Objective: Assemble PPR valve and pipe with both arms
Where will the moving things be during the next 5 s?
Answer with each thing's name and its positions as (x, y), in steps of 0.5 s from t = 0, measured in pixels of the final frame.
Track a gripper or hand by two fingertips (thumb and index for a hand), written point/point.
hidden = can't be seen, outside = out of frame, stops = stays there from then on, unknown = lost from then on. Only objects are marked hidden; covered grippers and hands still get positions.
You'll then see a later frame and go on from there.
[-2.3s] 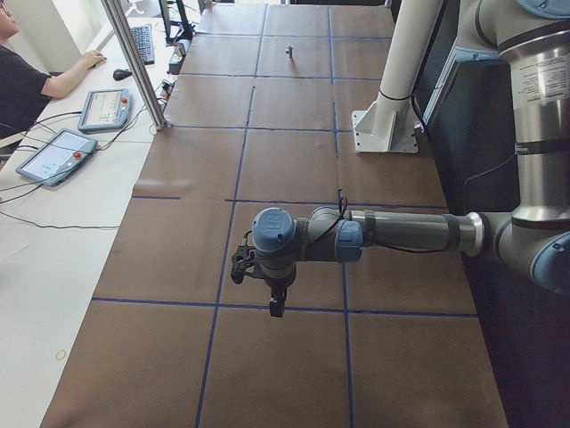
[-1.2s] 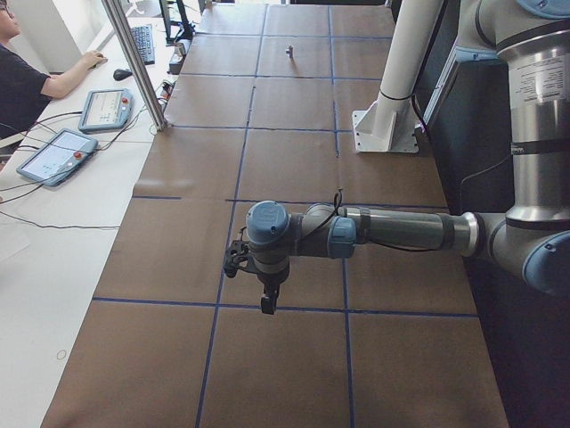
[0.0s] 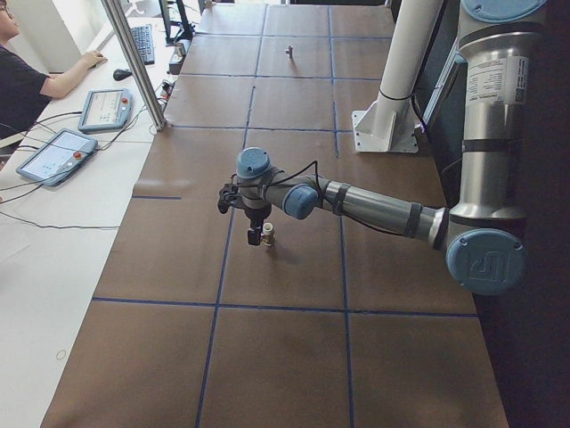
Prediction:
white and brass PPR valve: (268, 235) (268, 235) (268, 235) (267, 228) (265, 221) (265, 199) (268, 159) (273, 132) (275, 129) (278, 126) (281, 123)
hand on the right: (96, 53)/(106, 58) (96, 53)/(106, 58) (96, 53)/(106, 58) (96, 53)/(106, 58) (96, 53)/(106, 58) (96, 53)/(106, 58) (96, 53)/(106, 58) (95, 53)/(105, 58) (90, 49)/(100, 53) (85, 46)/(95, 47) (80, 42)/(91, 42)
robot's left gripper: (259, 242)/(264, 218) (264, 239)/(268, 216) (267, 239)/(271, 217) (268, 236)/(270, 223) (268, 230)/(269, 222) (264, 199)/(264, 190) (269, 155)/(269, 148) (275, 127)/(274, 121) (281, 117)/(279, 112) stops

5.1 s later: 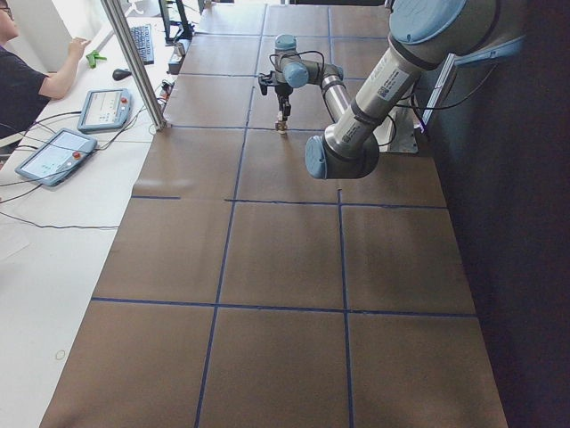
hand on the right: (79, 41)/(90, 41) (67, 50)/(74, 47) (54, 58)/(58, 52) (50, 59)/(53, 52) (46, 59)/(49, 52) (44, 59)/(47, 52) (42, 58)/(45, 52) (43, 58)/(46, 52) (46, 58)/(47, 51) stops
hand on the left: outside outside (50, 69)/(53, 66) (46, 66)/(50, 63) (42, 64)/(46, 60) (39, 62)/(43, 58) (38, 62)/(42, 57) (39, 62)/(43, 58) (40, 64)/(46, 60) stops
robot's left gripper: (285, 119)/(283, 113) (287, 117)/(283, 104) (281, 133)/(282, 118) (253, 175)/(262, 157) (233, 250)/(247, 226) (249, 299)/(260, 268) (255, 301)/(264, 270) (256, 300)/(265, 268) stops
robot's right gripper: (300, 7)/outside (300, 7)/outside (294, 6)/outside (286, 6)/outside (284, 8)/(281, 1) (284, 15)/(280, 10) (287, 31)/(284, 25) (289, 44)/(287, 37) (292, 50)/(290, 42) (294, 53)/(291, 45) (294, 54)/(291, 47)

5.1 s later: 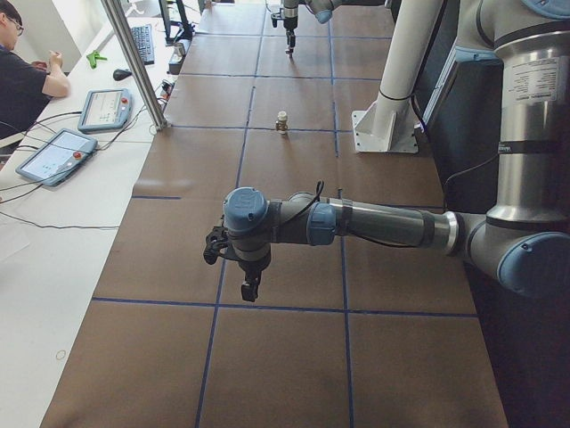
small metal pipe fitting: (289, 52) (286, 52) (283, 52) (282, 60) (283, 74) (283, 87) (283, 96) (282, 105) stops
hand on the right: (50, 58)/(51, 51) (49, 58)/(50, 51) (48, 58)/(49, 51) (47, 58)/(48, 51) (47, 59)/(48, 52) (47, 59)/(47, 53) (44, 61)/(43, 55) (41, 62)/(40, 58) stops
robot's left gripper: (255, 296)/(263, 264) (254, 295)/(263, 264) (255, 295)/(263, 264) (265, 304)/(271, 272) stops
robot's right gripper: (294, 54)/(291, 47) (292, 55)/(291, 50) (290, 54)/(289, 52) (278, 56)/(278, 54) (274, 67)/(275, 65) (284, 88)/(287, 86) (284, 103)/(288, 100) (283, 106)/(286, 103) stops

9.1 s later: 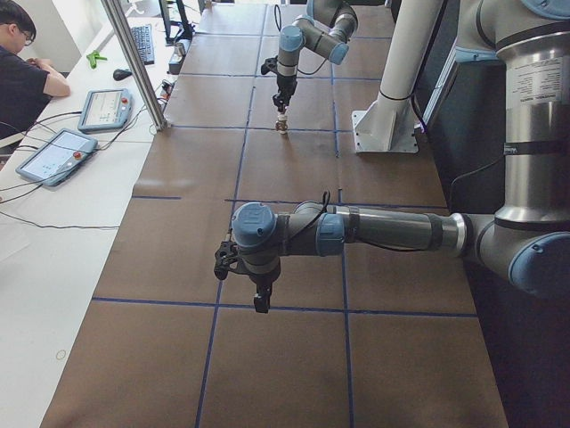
robot's left gripper: (267, 306)/(272, 274) (267, 307)/(272, 275) (268, 310)/(274, 277) (268, 310)/(274, 278) (270, 311)/(275, 279) (279, 317)/(282, 284) (279, 314)/(283, 282) stops
robot's right gripper: (283, 113)/(289, 107) (279, 113)/(290, 101) (266, 98)/(273, 85) (250, 59)/(252, 48) (256, 22)/(254, 13) (276, 4)/outside (287, 4)/outside stops

